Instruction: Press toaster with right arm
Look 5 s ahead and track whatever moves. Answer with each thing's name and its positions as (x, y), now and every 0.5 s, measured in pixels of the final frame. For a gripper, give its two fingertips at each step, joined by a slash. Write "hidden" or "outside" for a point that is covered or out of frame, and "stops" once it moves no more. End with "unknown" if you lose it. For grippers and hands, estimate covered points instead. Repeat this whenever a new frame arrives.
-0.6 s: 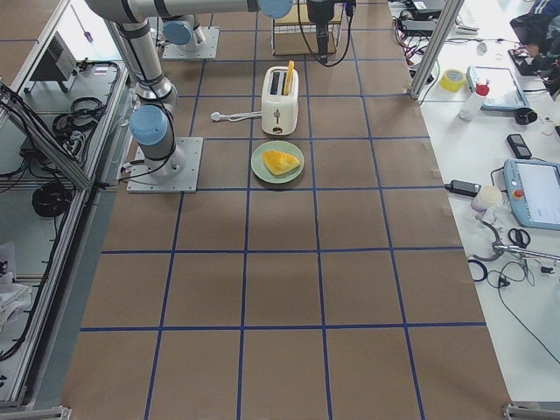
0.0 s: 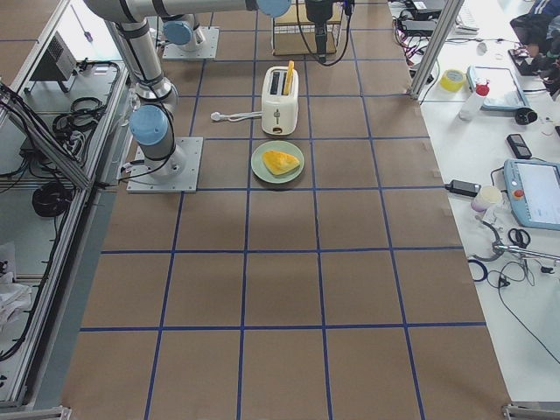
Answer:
black robot gripper: (320, 62)/(323, 62) (312, 67)/(315, 67) (304, 72)/(307, 73) (297, 78)/(299, 79) (290, 90)/(293, 91) (284, 102)/(287, 102) (280, 111)/(283, 112) (276, 119)/(279, 119) stops

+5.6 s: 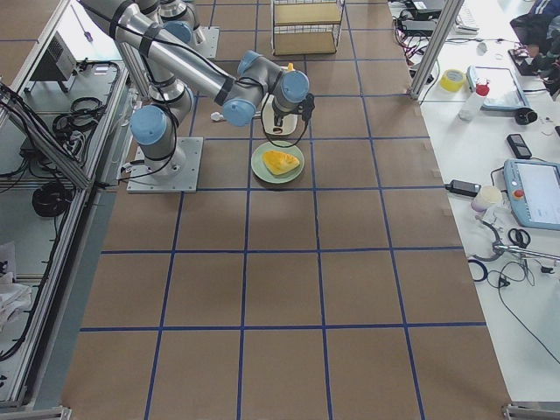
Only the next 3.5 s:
black robot gripper: (276, 125)/(278, 125) (275, 129)/(278, 129) (275, 131)/(277, 131) (276, 129)/(279, 130) (286, 117)/(288, 118) (294, 102)/(297, 103) (300, 84)/(303, 84) (306, 65)/(309, 65)

